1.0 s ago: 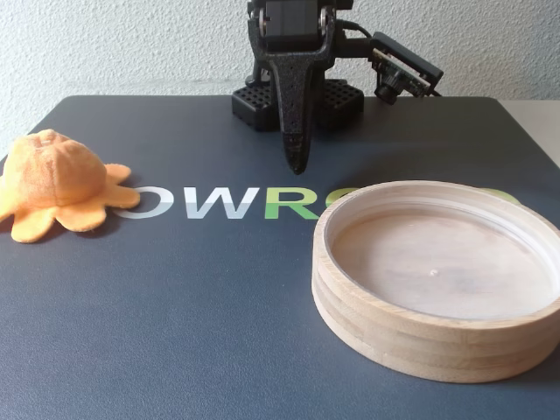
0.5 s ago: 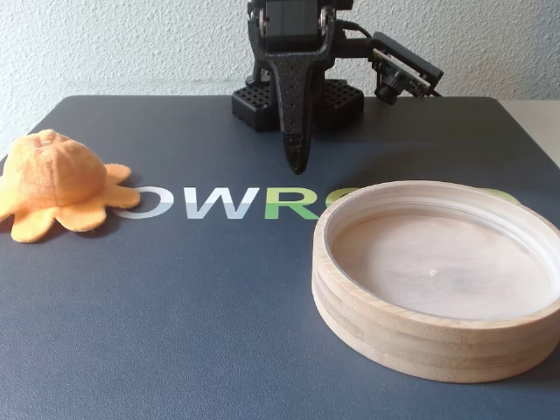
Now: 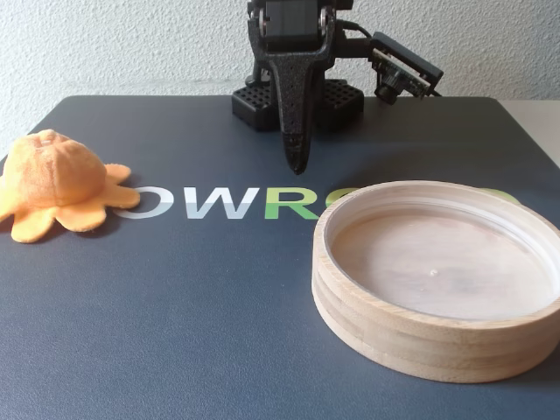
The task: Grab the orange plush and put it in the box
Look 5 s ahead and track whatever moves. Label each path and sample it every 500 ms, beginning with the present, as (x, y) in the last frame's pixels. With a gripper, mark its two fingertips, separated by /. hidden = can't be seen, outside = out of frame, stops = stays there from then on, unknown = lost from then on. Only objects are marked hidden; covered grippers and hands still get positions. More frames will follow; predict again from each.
orange octopus plush: (59, 185) (59, 185) (59, 185) (59, 185) (59, 185) (73, 182) (136, 156) (314, 73) (516, 66) (493, 250) (495, 260)
black robot gripper: (298, 173)/(297, 167) (300, 173)/(299, 167) (299, 157)/(298, 150) (175, 91)/(235, 90) (0, 131)/(136, 139) (27, 170)/(120, 169) (120, 160)/(153, 148) (319, 84)/(320, 74) (550, 81)/(532, 71) (558, 86)/(536, 73) (543, 87)/(522, 72)

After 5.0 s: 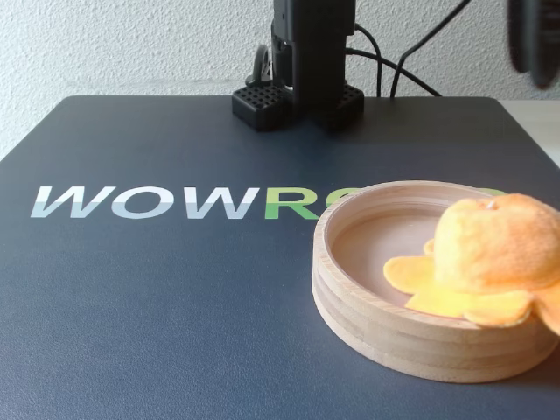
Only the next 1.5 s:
black robot gripper: (543, 87)/(522, 72) (473, 77)/(458, 64) (404, 67)/(395, 57) (335, 57)/(332, 50)

